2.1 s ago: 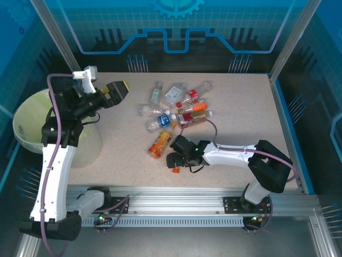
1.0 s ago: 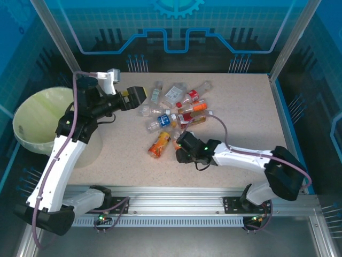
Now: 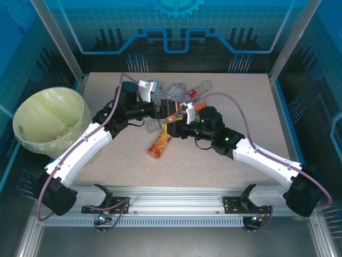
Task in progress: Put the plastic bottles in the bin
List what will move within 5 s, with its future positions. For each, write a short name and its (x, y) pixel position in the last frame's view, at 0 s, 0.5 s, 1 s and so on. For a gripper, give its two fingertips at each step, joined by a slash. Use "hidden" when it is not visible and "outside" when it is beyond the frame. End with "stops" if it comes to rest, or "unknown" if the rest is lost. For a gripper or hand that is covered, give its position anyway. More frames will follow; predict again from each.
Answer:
clear bottle with orange cap: (169, 112) (165, 112) (157, 111) (131, 101) (115, 95) (58, 107) (58, 108) (61, 112) (69, 117) (74, 120) hidden
robot's left gripper: (164, 105)/(177, 106) (168, 105)/(176, 106) (157, 104)/(165, 105) (138, 97)/(149, 98) (85, 82)/(99, 81) (44, 98)/(56, 91) (38, 110)/(45, 99) (44, 111)/(50, 95) (46, 106)/(54, 87) (78, 93)/(94, 79) (119, 90)/(134, 87)
robot's right gripper: (165, 125)/(170, 122) (163, 125)/(168, 122) (163, 124)/(176, 116) (173, 121)/(189, 112) (174, 121)/(190, 113) (175, 121)/(191, 113) (175, 123)/(191, 116) (176, 122)/(193, 114) (181, 116)/(200, 113) (196, 113)/(213, 119) (201, 113)/(214, 126)

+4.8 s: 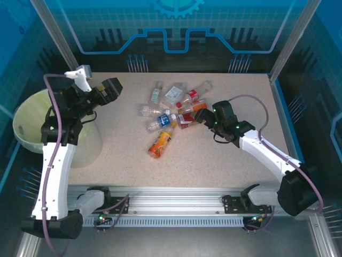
red and gold label bottle with white cap: (193, 118) (193, 118) (193, 119) (194, 120) (198, 123) (199, 121) (195, 117) (187, 113) (181, 110) (172, 107) (161, 103)
robot's left gripper: (103, 87)/(119, 81) (125, 96)/(139, 96) (126, 100)/(140, 100) (126, 100)/(140, 100) (128, 101)/(142, 102) (141, 106)/(155, 107) (160, 113)/(174, 119) (176, 116)/(188, 125) (183, 117)/(189, 122) (178, 115)/(185, 121) (157, 109)/(167, 114)
robot's right gripper: (199, 116)/(214, 125) (199, 106)/(210, 121) (197, 109)/(204, 124) (196, 113)/(202, 126) (200, 117)/(205, 127) (200, 111)/(208, 118) (193, 104)/(201, 109) (183, 104)/(191, 107) (180, 101)/(187, 103) (177, 101)/(187, 106) (176, 102)/(188, 103)

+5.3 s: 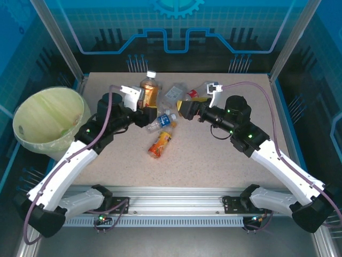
red and gold label bottle with white cap: (149, 97) (110, 81) (60, 80) (33, 96) (35, 116) hidden hidden (56, 131) stops
robot's left gripper: (145, 103)/(156, 108) (106, 86)/(122, 89) (52, 90)/(71, 86) (30, 110)/(46, 101) (34, 128)/(48, 115) (36, 126)/(53, 108) (69, 99)/(90, 88) (128, 108)/(148, 109) (154, 128)/(171, 134) (161, 136)/(174, 142) (166, 137)/(175, 142)
robot's right gripper: (179, 102)/(192, 100) (180, 105)/(194, 101) (176, 106)/(190, 103) (175, 105)/(189, 102) (172, 105)/(186, 103) (175, 103)/(188, 103) (181, 102)/(195, 102) (185, 103)/(200, 104) (189, 105)/(204, 106) (192, 107)/(207, 108) (194, 108)/(210, 109)

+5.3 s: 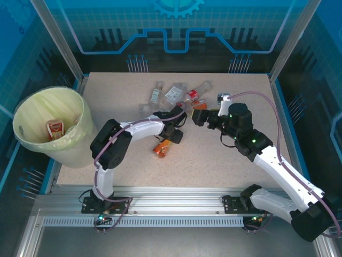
orange juice bottle with yellow cap: (167, 141) (167, 130) (153, 116) (115, 97) (74, 89) (51, 99) (73, 111) (75, 110) (75, 110) hidden hidden
robot's left gripper: (168, 135)/(177, 139) (171, 122)/(180, 125) (156, 108)/(165, 110) (113, 84)/(126, 86) (52, 72)/(68, 67) (36, 97)/(48, 87) (52, 106)/(66, 91) (53, 97)/(69, 81) (78, 87)/(95, 78) (95, 90)/(111, 88) (96, 91)/(112, 89)
robot's right gripper: (195, 111)/(211, 111) (192, 113)/(208, 112) (188, 115)/(204, 114) (186, 114)/(201, 114) (184, 113)/(199, 114) (187, 111)/(203, 111) (187, 111)/(203, 112) (189, 111)/(205, 113) (201, 108)/(216, 117) (201, 101)/(211, 114) (196, 101)/(203, 113)

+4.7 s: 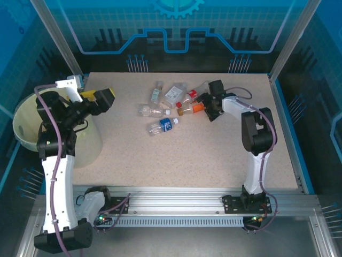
orange label bottle with gold cap: (194, 108) (192, 109) (194, 116) (201, 122) (205, 130) (195, 128) (186, 124) (178, 120) (167, 116) (146, 107) (113, 92)
robot's left gripper: (96, 91)/(112, 89) (97, 91)/(113, 90) (108, 92)/(123, 92) (134, 98)/(148, 101) (160, 110)/(174, 115) (173, 118)/(185, 127) (184, 119)/(193, 126) (185, 119)/(191, 124) (170, 112)/(178, 117) (152, 103)/(162, 108) (124, 85)/(137, 90)
robot's right gripper: (199, 103)/(207, 116) (196, 102)/(203, 112) (199, 106)/(204, 114) (205, 108)/(211, 115) (207, 116)/(215, 121) (194, 114)/(201, 116) (183, 107)/(190, 109) (180, 106)/(188, 109) (180, 106)/(191, 108) (186, 104)/(198, 104) (184, 105)/(197, 105)

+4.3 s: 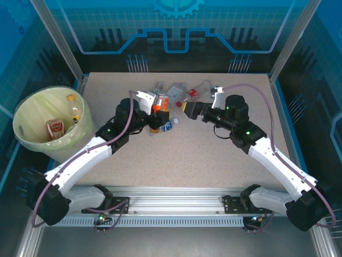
orange label bottle with gold cap: (160, 112) (126, 98) (93, 84) (59, 92) (35, 101) hidden hidden hidden (48, 135) stops
robot's left gripper: (159, 106)/(169, 111) (138, 92)/(149, 97) (89, 76)/(105, 77) (45, 90)/(60, 85) (32, 111)/(46, 104) (20, 123)/(36, 113) (20, 118)/(40, 105) (81, 86)/(108, 83) (142, 99)/(161, 106) (158, 117)/(174, 124) (166, 126)/(178, 135)
robot's right gripper: (184, 105)/(197, 105) (185, 104)/(198, 105) (184, 104)/(197, 105) (184, 103)/(198, 105) (183, 105)/(196, 107) (182, 104)/(196, 106) (182, 105)/(196, 107) (184, 105)/(198, 108) (189, 106)/(204, 107) (191, 110)/(206, 111) (192, 110)/(207, 112)

